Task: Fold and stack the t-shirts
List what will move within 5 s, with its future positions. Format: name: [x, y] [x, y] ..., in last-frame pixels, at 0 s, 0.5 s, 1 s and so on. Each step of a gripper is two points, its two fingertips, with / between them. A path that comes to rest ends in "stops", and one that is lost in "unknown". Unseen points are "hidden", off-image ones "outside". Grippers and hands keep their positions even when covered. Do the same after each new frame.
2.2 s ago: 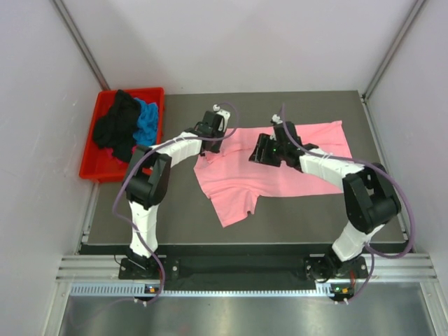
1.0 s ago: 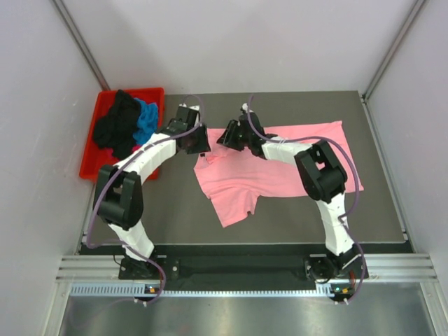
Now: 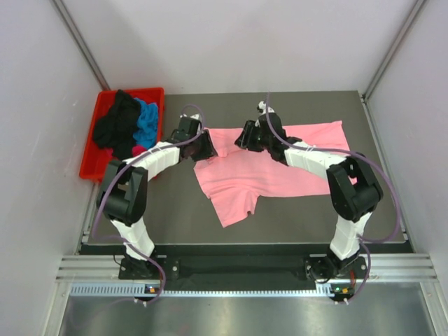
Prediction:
robot's left gripper: [210, 157]/[217, 155] [224, 152]/[231, 152] [221, 153]/[225, 154] [224, 144]/[224, 144] [218, 145]/[220, 145] [217, 140]/[221, 140] [221, 148]/[226, 148] [220, 147]/[227, 147] [222, 146]/[227, 145] [226, 143]/[226, 143] [227, 142]/[227, 142]
robot's right gripper: [236, 142]/[243, 143] [244, 155]/[251, 157] [253, 152]/[260, 154] [252, 152]/[260, 154] [252, 153]/[259, 155] [249, 155]/[255, 157] [249, 156]/[256, 158] [251, 153]/[257, 155] stops

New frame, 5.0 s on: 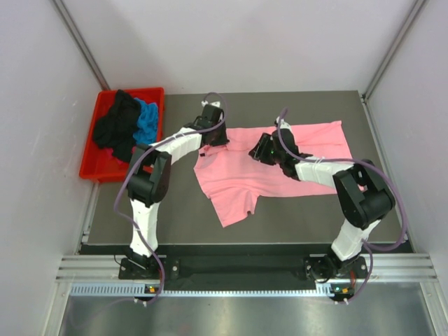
robot's left gripper: [227, 142]/[227, 142] [231, 144]/[231, 144] [233, 151]/[233, 151] [232, 151]/[232, 151] [233, 153]/[233, 153] [232, 152]/[232, 152] [234, 154]/[234, 154] [231, 158]/[234, 156] [205, 153]/[208, 151] stops
robot's right gripper: [250, 153]/[257, 155] [244, 155]/[253, 157] [245, 157]/[254, 162] [244, 161]/[247, 164] [238, 159]/[242, 163] [238, 157]/[242, 162] [238, 155]/[242, 159] [241, 157]/[241, 157] [240, 152]/[242, 153] [239, 161]/[247, 159] [236, 159]/[243, 156]

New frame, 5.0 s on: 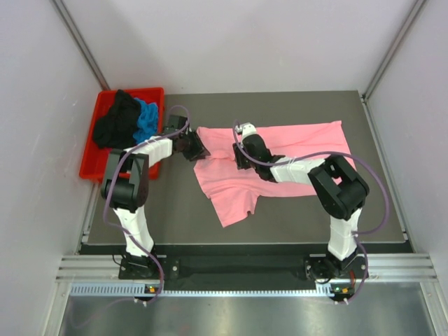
robot's left gripper: [205, 157]/[209, 154] [206, 156]/[210, 153] [206, 156]/[210, 153] [206, 159]/[210, 156] [208, 157]/[208, 157] [210, 156]/[210, 156] [217, 163]/[217, 163] [213, 171]/[215, 169] [217, 147]/[221, 145] [202, 151]/[206, 149] [207, 145]/[212, 142]
robot's right gripper: [236, 159]/[243, 156] [235, 160]/[243, 158] [234, 162]/[243, 159] [236, 164]/[244, 161] [241, 161]/[242, 161] [245, 160]/[245, 160] [249, 161]/[249, 161] [255, 164]/[259, 162] [247, 151]/[251, 151] [250, 159]/[251, 159] [260, 150]/[263, 151]

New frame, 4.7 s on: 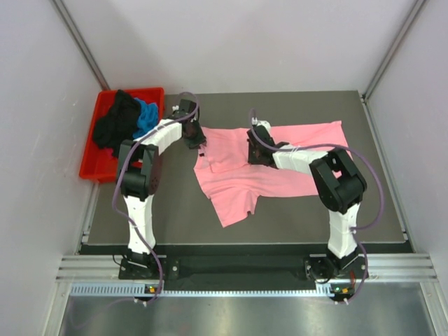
robot's left gripper: [201, 147]/[205, 145] [209, 147]/[213, 145] [203, 145]/[207, 143] [208, 137]/[213, 135] [211, 134]/[215, 132] [210, 133]/[215, 131] [210, 133]/[215, 131] [209, 130]/[214, 128] [208, 129]/[213, 127] stops
robot's right gripper: [251, 158]/[253, 158] [279, 141]/[284, 143] [326, 128]/[331, 131] [333, 126]/[337, 130] [343, 137]/[347, 142] [343, 143]/[346, 147] [343, 143]/[345, 147] [348, 145]/[348, 145] stops

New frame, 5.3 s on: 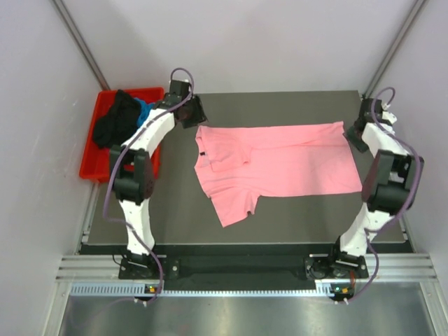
pink t-shirt: [270, 165] [270, 165] [270, 165] [270, 165] [270, 165] [270, 165] [270, 165] [270, 165] [271, 161] [272, 155] [273, 151]
robot's left gripper: [198, 125]/[207, 121] [205, 202]/[215, 201] [214, 222]/[224, 220] [220, 222]/[227, 220] [221, 220]/[221, 220] [217, 218]/[217, 218] [217, 216]/[217, 216] [218, 211]/[218, 211] [215, 201]/[215, 201] [207, 173]/[207, 173] [207, 153]/[207, 153]
robot's right gripper: [350, 141]/[359, 150] [303, 174]/[313, 180] [306, 179]/[317, 185] [313, 177]/[324, 183] [350, 182]/[359, 193] [358, 189]/[365, 197] [360, 191]/[363, 195] [362, 189]/[365, 193] [362, 189]/[362, 189] [360, 167]/[360, 167] [358, 153]/[358, 153]

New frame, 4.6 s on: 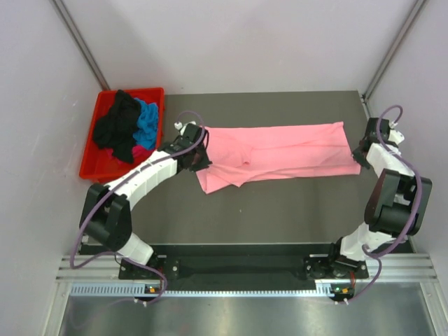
robot's left gripper: [207, 166]/[207, 166] [207, 151]/[207, 151] [207, 154]/[207, 154] [207, 150]/[207, 150] [206, 153]/[206, 153] [198, 147]/[203, 145] [202, 167]/[207, 165] [195, 179]/[199, 175] [195, 180]/[200, 176] [194, 180]/[198, 176] [191, 177]/[196, 173]
robot's right gripper: [360, 162]/[360, 162] [356, 154]/[356, 154] [352, 154]/[352, 154] [353, 146]/[353, 146] [349, 149]/[350, 149] [345, 133]/[352, 137] [253, 155]/[259, 154] [236, 169]/[239, 165] [233, 170]/[237, 165] [237, 164]/[237, 164] [236, 152]/[236, 152]

